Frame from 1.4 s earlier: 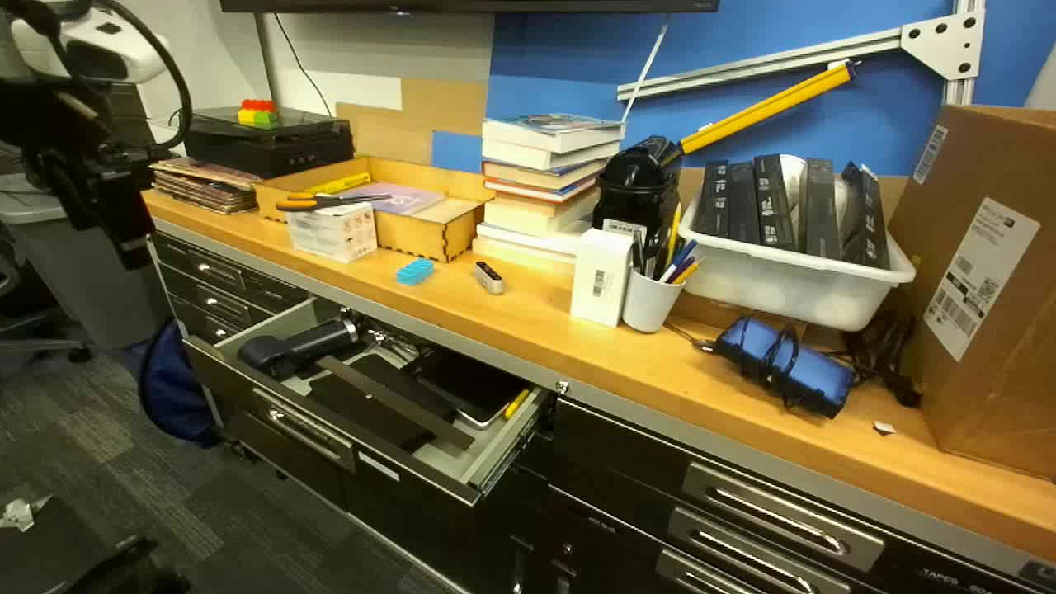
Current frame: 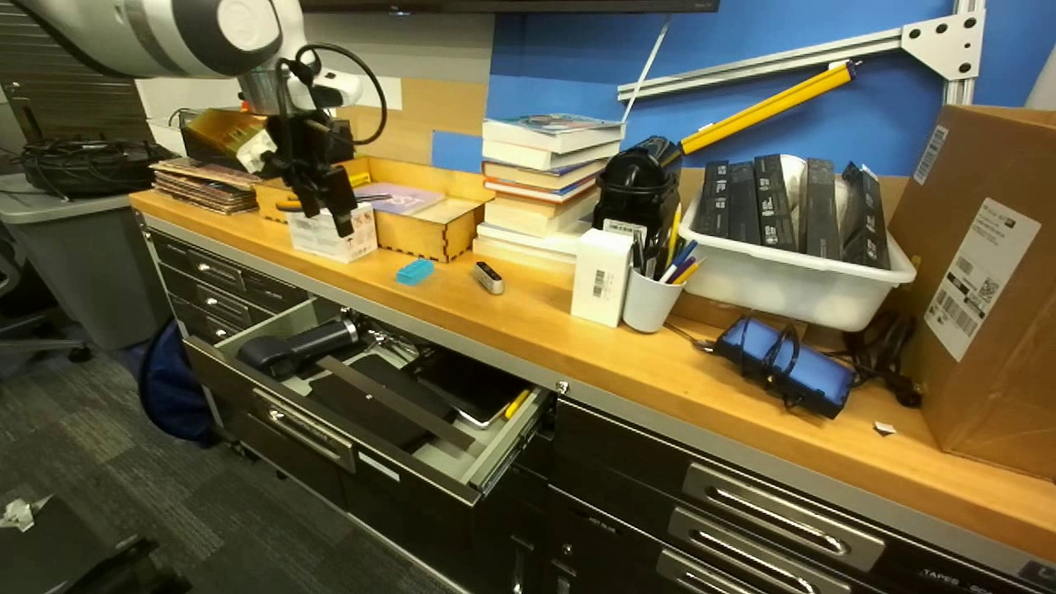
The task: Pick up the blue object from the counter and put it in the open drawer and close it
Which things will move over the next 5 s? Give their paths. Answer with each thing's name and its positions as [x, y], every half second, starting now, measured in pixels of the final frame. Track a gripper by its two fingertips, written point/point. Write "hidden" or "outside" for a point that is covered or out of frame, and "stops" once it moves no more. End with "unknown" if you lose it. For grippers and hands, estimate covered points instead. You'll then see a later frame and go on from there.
blue toy brick: [414, 272] [414, 272] [414, 272] [414, 273] [414, 277] [373, 306] [342, 349] [338, 370] [338, 373] [338, 373] [366, 355]
black drawer with metal handle: [366, 408] [366, 408] [366, 408] [366, 408] [366, 408] [366, 408] [366, 408] [366, 408] [366, 408] [366, 408] [389, 395]
gripper: [347, 233]/[316, 216] [415, 236]/[389, 221] [429, 261]/[406, 244] [431, 281]/[410, 264] [425, 284]/[417, 277] [381, 312]/[374, 303] [345, 365]/[341, 353] [317, 390]/[312, 364] [276, 408]/[278, 373] [244, 437]/[244, 401] [272, 426]/[269, 393]

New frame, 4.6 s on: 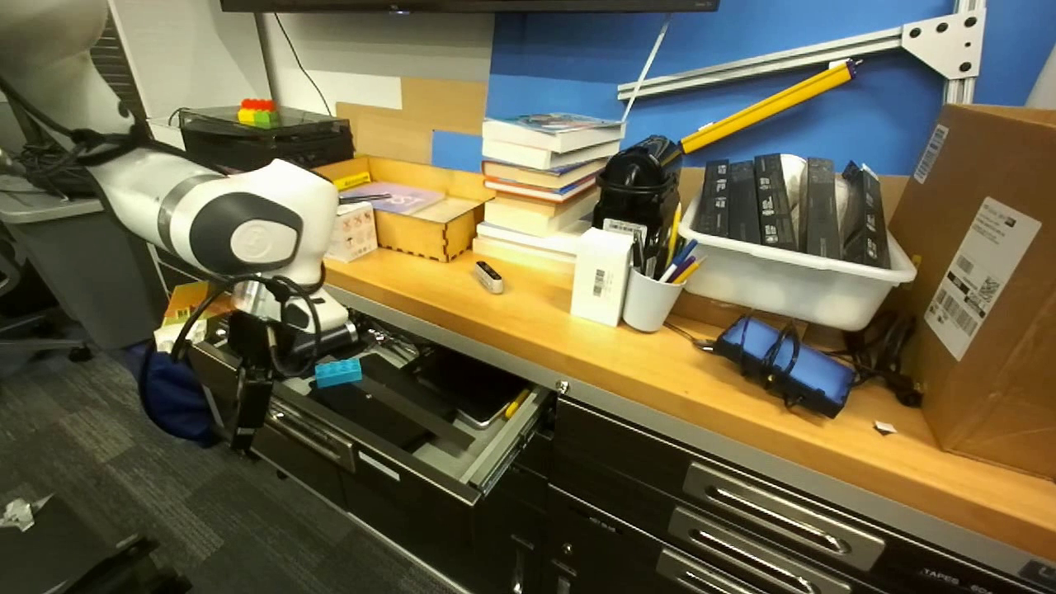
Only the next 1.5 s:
blue toy brick: [338, 373] [373, 351] hidden hidden
black drawer with metal handle: [366, 408] [395, 392] [421, 375] [424, 373]
gripper: [241, 444]/[241, 408] [285, 416]/[282, 384] [346, 368]/[337, 345] [334, 352]/[325, 329]

